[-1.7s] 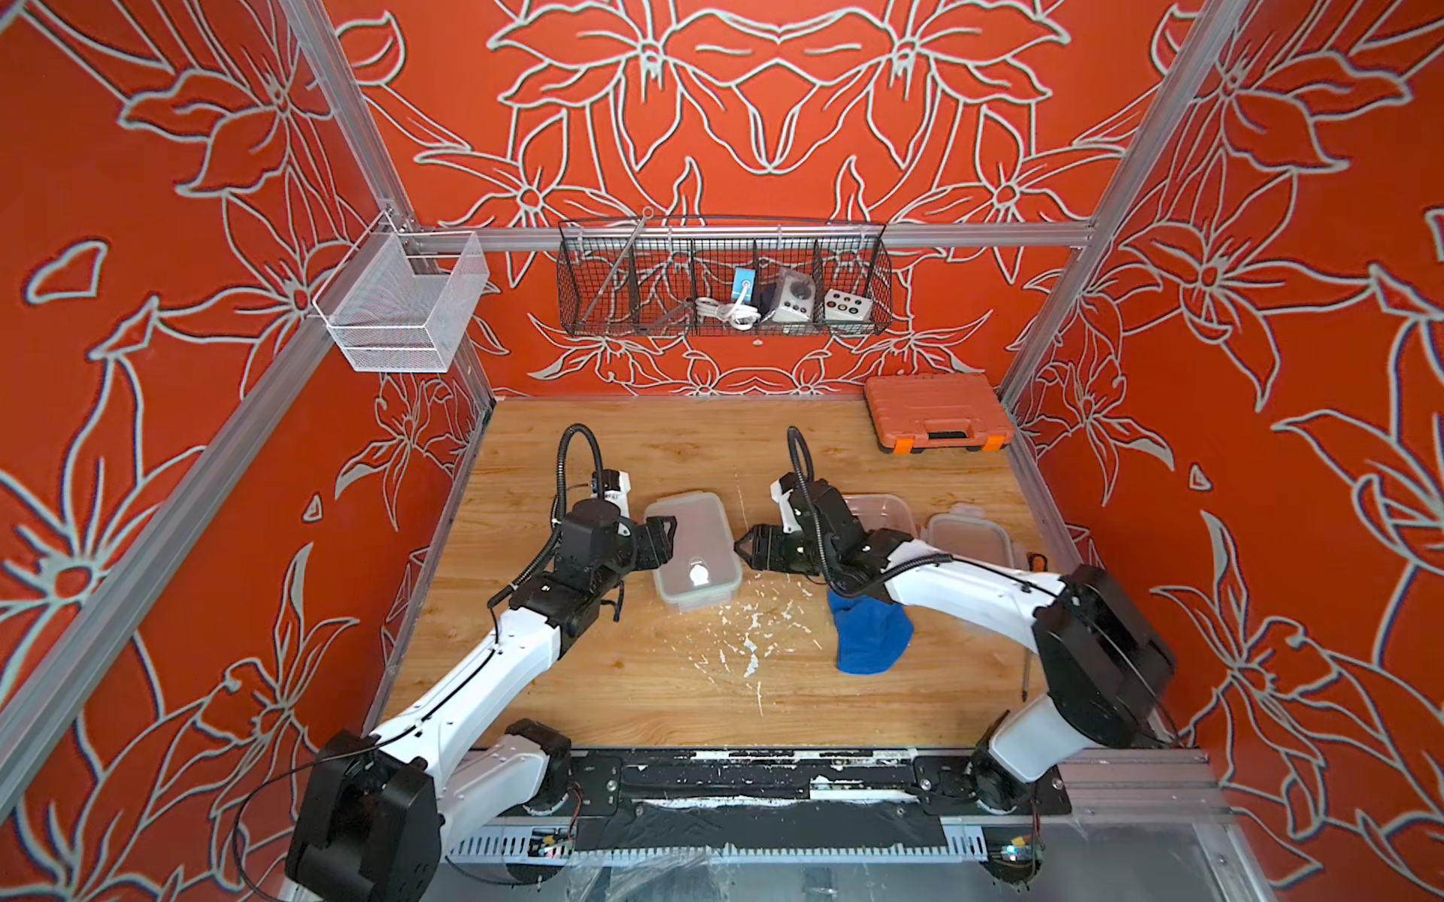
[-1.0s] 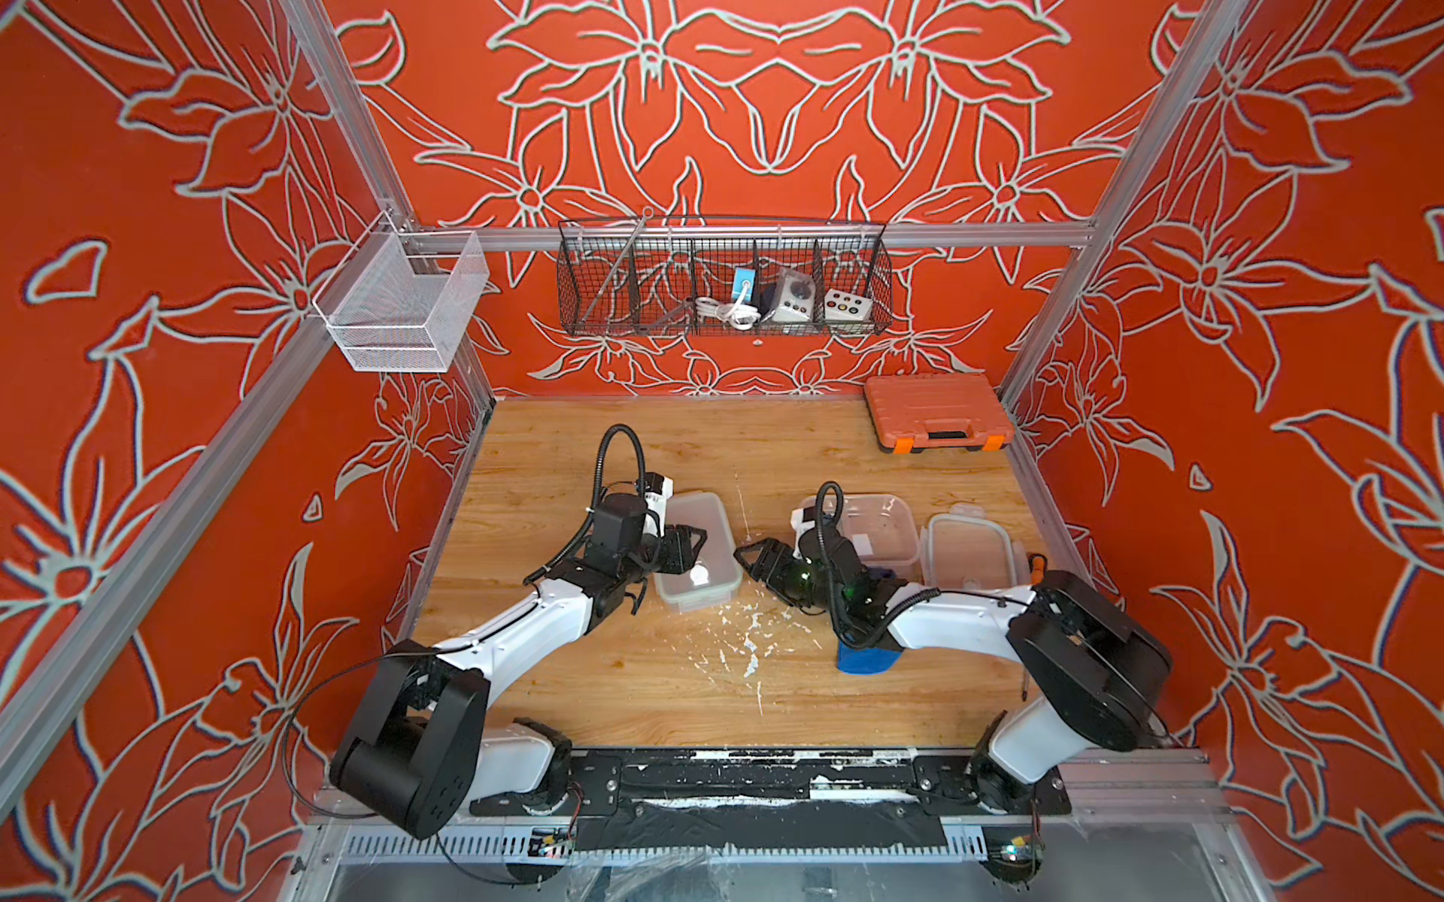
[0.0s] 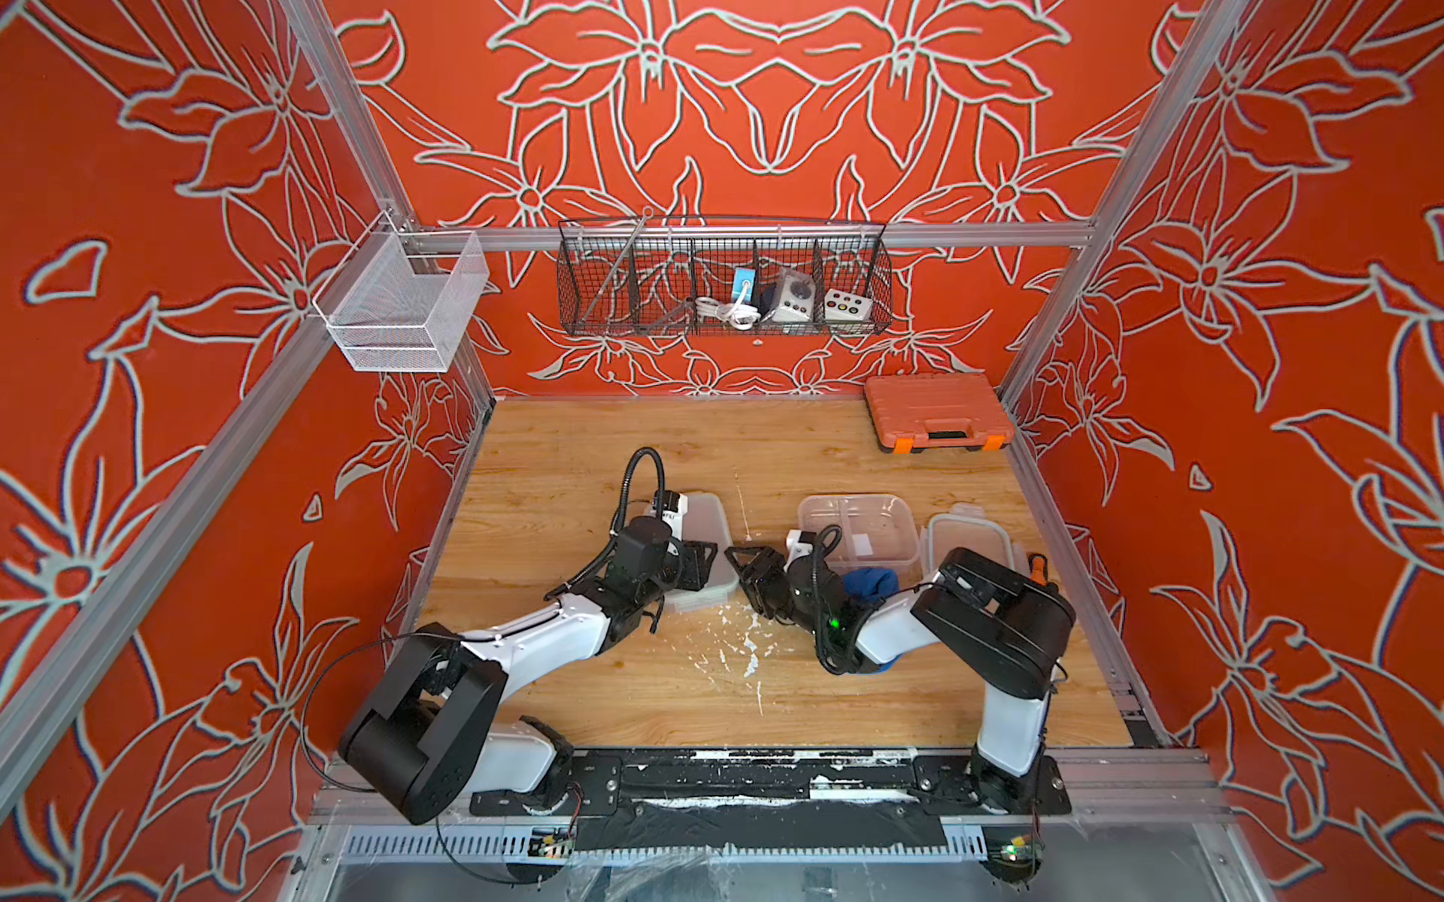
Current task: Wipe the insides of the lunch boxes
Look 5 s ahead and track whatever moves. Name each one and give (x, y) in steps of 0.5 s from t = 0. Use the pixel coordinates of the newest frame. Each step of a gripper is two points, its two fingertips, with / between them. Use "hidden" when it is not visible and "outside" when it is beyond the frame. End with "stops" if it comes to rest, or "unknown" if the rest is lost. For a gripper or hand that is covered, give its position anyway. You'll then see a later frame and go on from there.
left gripper: (718, 546)/(704, 586) (723, 543)/(711, 585) (727, 540)/(716, 584) (728, 541)/(718, 586) (714, 541)/(707, 585) (684, 535)/(681, 575) stops
right gripper: (724, 550)/(742, 584) (727, 549)/(744, 584) (730, 549)/(745, 584) (734, 553)/(750, 585) (736, 559)/(752, 587) (731, 566)/(747, 590) (725, 560)/(739, 582) (721, 550)/(732, 569) (718, 543)/(727, 559) (713, 539)/(722, 553) (702, 530)/(713, 543)

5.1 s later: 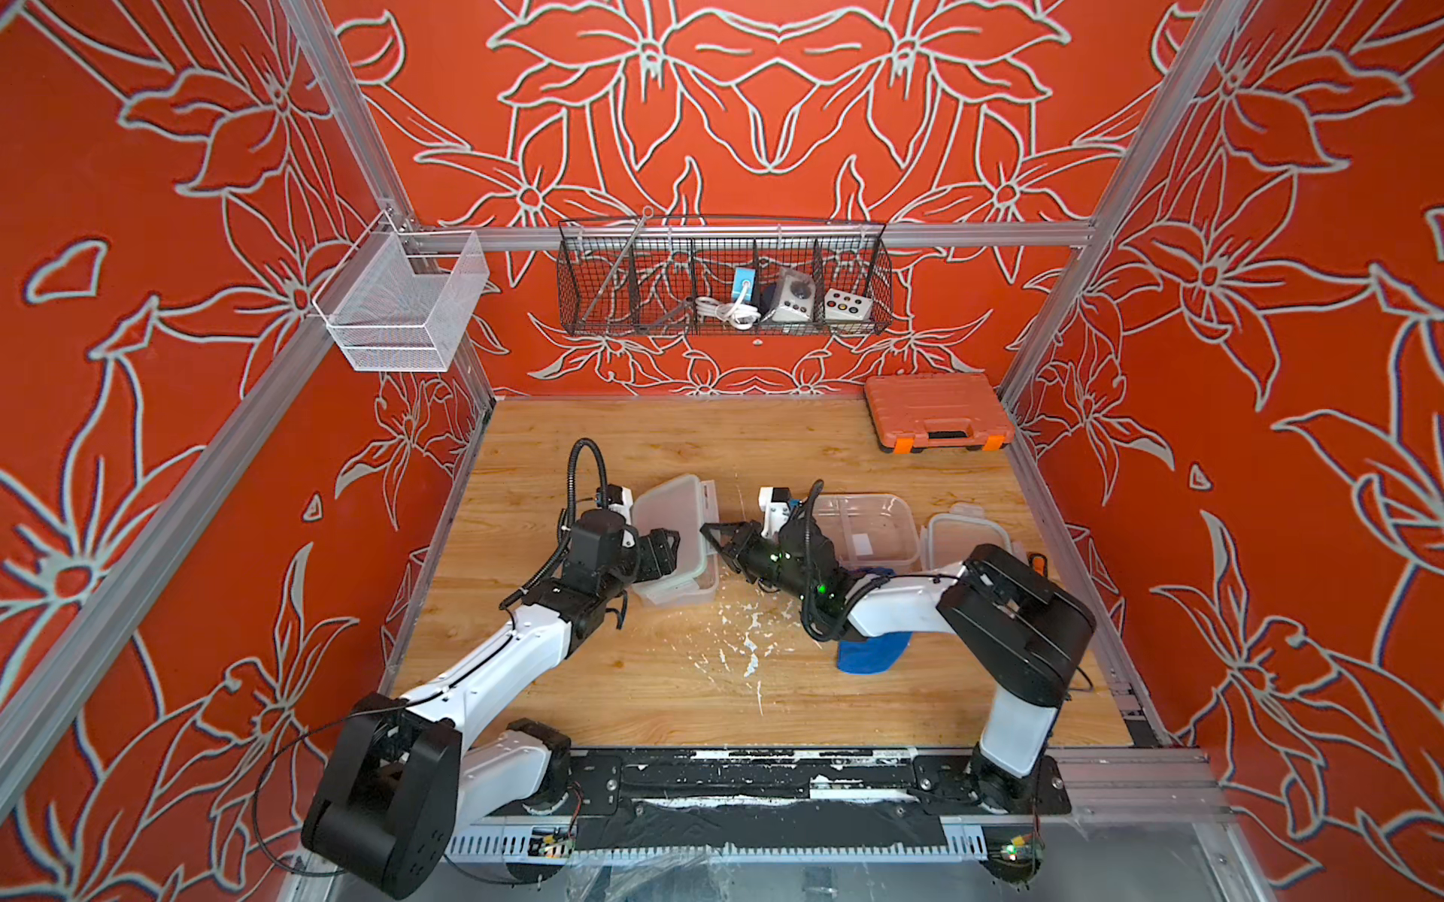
clear lunch box: (679, 548) (702, 548) stops
clear lid with white valve: (666, 534) (671, 528) (632, 552) (609, 564) (608, 571) (612, 595) stops
blue cloth: (869, 622) (869, 622) (869, 622) (869, 622) (869, 622) (869, 622) (869, 622) (868, 623) (867, 625) (863, 605) (814, 549)
left gripper: (679, 534)/(672, 571) (645, 510)/(642, 548) (573, 493)/(587, 531) (543, 500)/(559, 537) (526, 505)/(549, 539) (530, 502)/(553, 538) (566, 511)/(582, 548) (626, 532)/(628, 568) (651, 543)/(652, 579) (669, 549)/(669, 586) (670, 547)/(670, 583)
right gripper: (699, 528)/(711, 541) (690, 515)/(698, 525) (634, 542)/(643, 556) (587, 570)/(598, 584) (565, 582)/(577, 598) (575, 603)/(592, 632) (696, 597)/(712, 635) (846, 595)/(855, 626) (850, 610)/(860, 628) (857, 600)/(866, 610) (823, 543)/(827, 557)

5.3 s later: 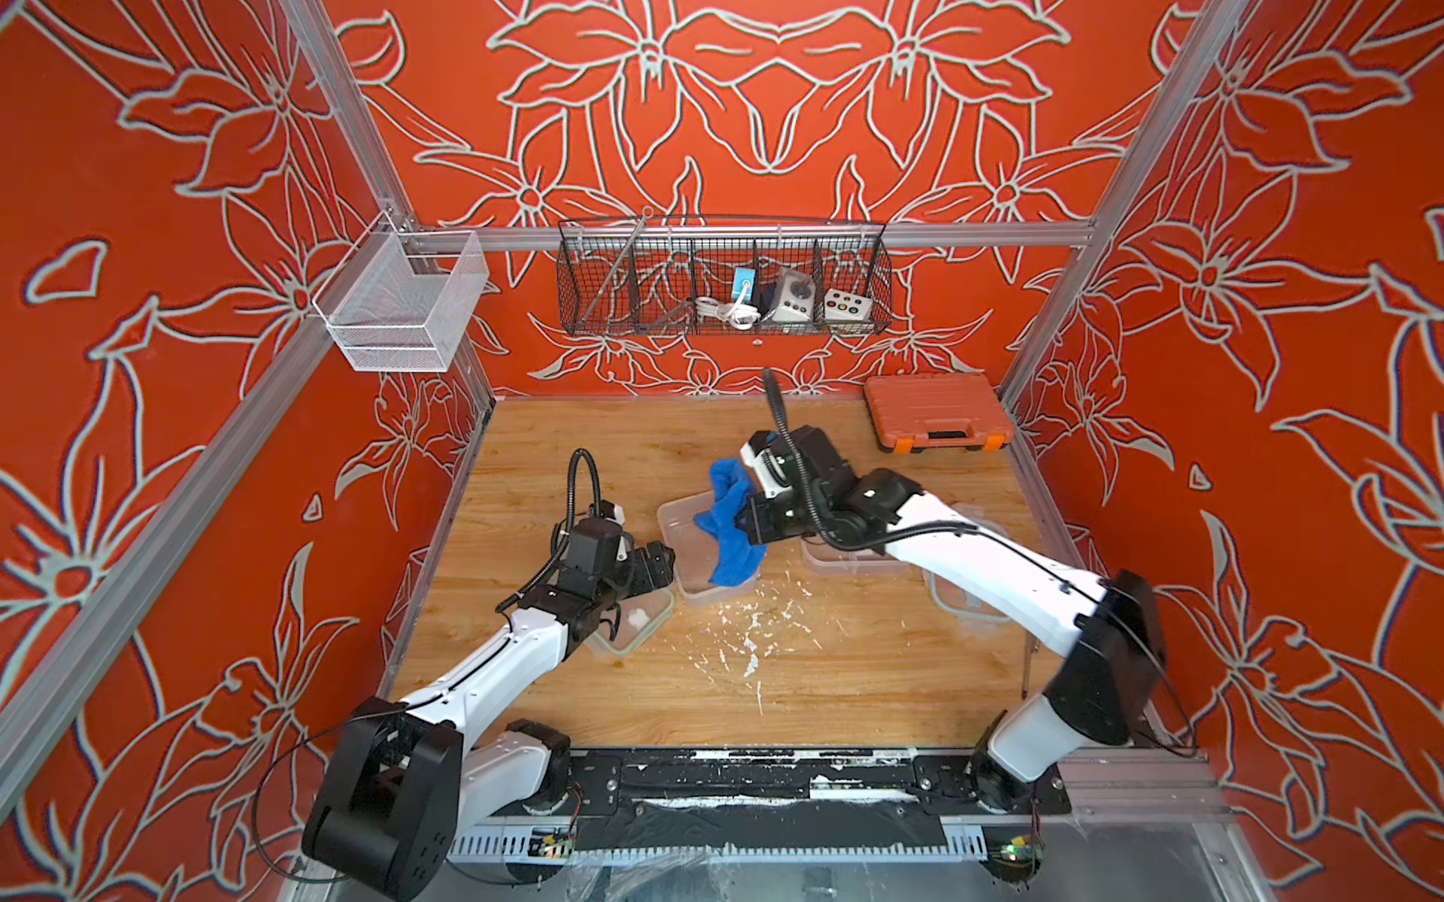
clear lunch box: (708, 546) (710, 549) (711, 558) (730, 579) (741, 586) (744, 586) (751, 579) (756, 565) (756, 554) (748, 552) (740, 551)
blue cloth: (729, 523) (707, 541) (700, 558) (721, 581) (730, 590) (732, 589) (742, 583) (759, 572) (770, 561) (763, 549) (756, 538)
left gripper: (670, 546)/(670, 582) (670, 546)/(670, 580) (669, 546)/(670, 580) (669, 527)/(673, 559) (681, 528)/(681, 559) (693, 535)/(688, 565) stops
right gripper: (738, 512)/(742, 525) (705, 534)/(713, 545) (693, 555)/(702, 564) (716, 580)/(725, 589) (726, 590)/(735, 599) (728, 591)/(737, 600) (738, 588)/(748, 597) (757, 578)/(769, 586) (772, 565)/(783, 572) (764, 555)/(775, 560) (756, 544)/(767, 549)

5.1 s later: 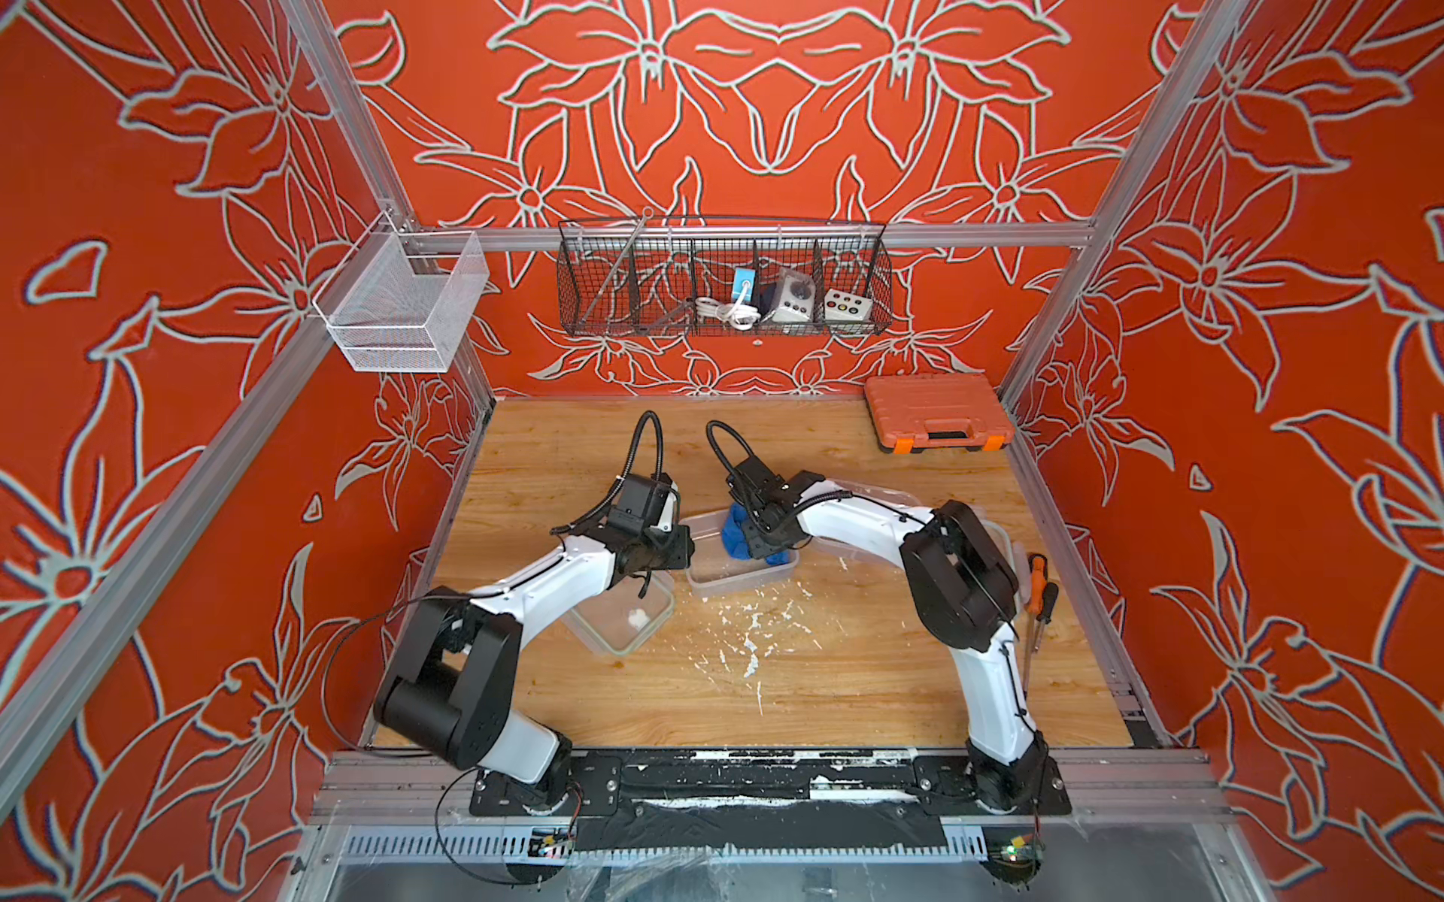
clear lunch box: (738, 550) (734, 546) (731, 546) (735, 563) (732, 558) (720, 537) stops
blue cloth: (754, 534) (731, 534) (711, 537) (716, 554) (721, 549) (761, 532) (854, 583) (852, 617) (854, 614) (864, 619) (864, 629)
left gripper: (693, 543)/(688, 559) (687, 541)/(683, 557) (684, 539)/(679, 555) (686, 543)/(681, 558) (684, 543)/(680, 559) (673, 534)/(671, 549) (668, 522)/(666, 538) (670, 518)/(669, 539) (674, 504)/(675, 535) stops
right gripper: (754, 541)/(765, 546) (725, 537)/(736, 543) (697, 537)/(708, 543) (705, 559)/(716, 566) (728, 559)/(738, 567) (772, 534)/(779, 546) (854, 584)/(861, 597) (848, 610)/(861, 627) (843, 600)/(863, 627) (834, 594)/(869, 627) (815, 589)/(860, 622)

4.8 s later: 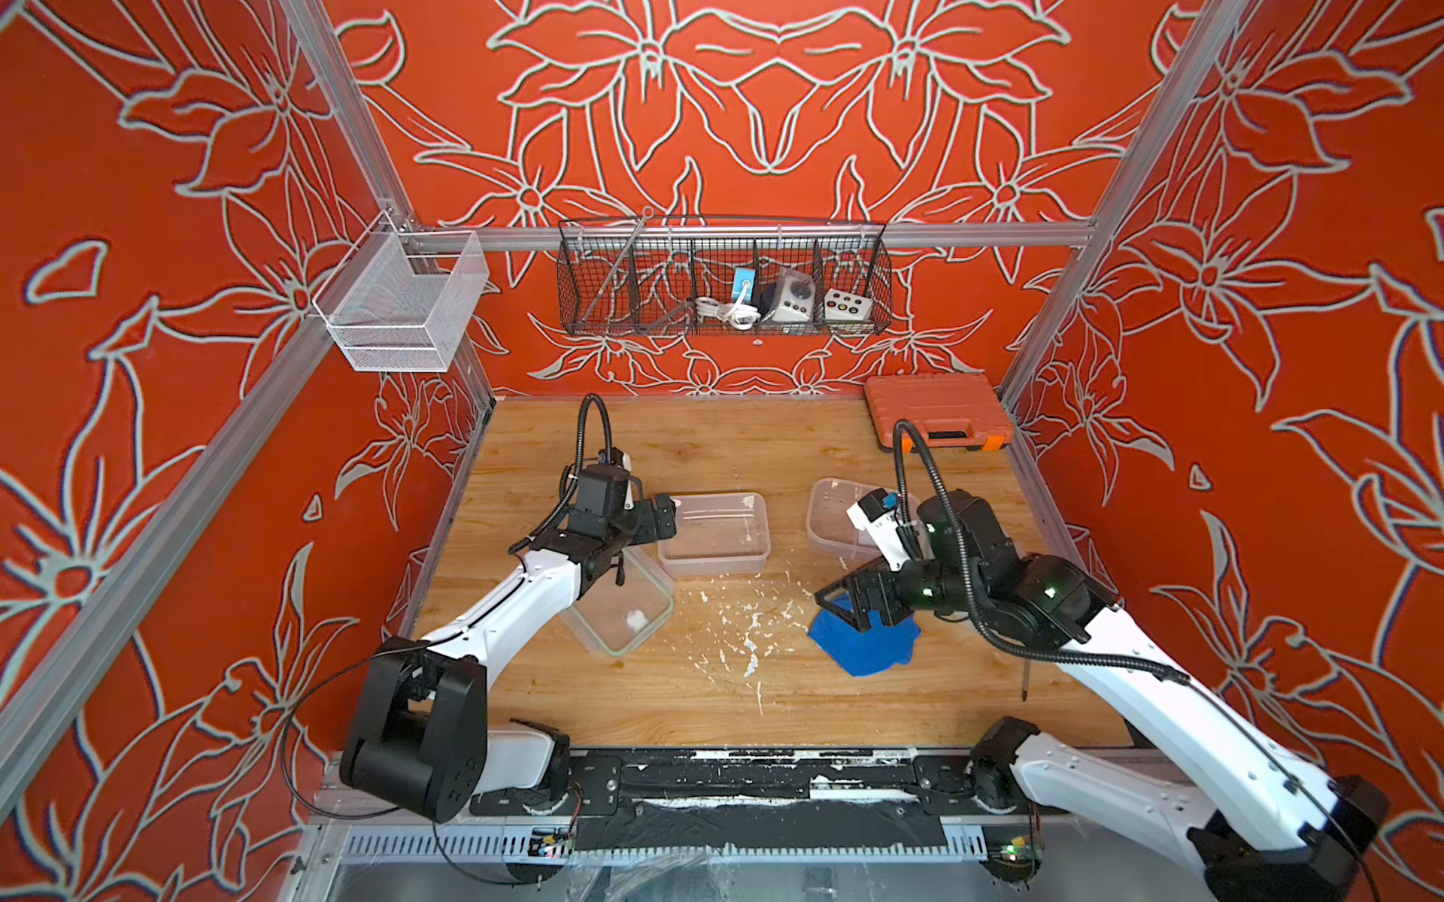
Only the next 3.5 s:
left gripper: (672, 498)/(675, 534) (675, 501)/(675, 539) (670, 501)/(670, 540) (663, 503)/(663, 543) (649, 520)/(649, 562) (633, 532)/(634, 576) (620, 534)/(623, 582) (620, 534)/(623, 582)
right gripper: (815, 595)/(860, 627) (815, 577)/(860, 611) (875, 553)/(893, 587) (923, 537)/(923, 573) stops

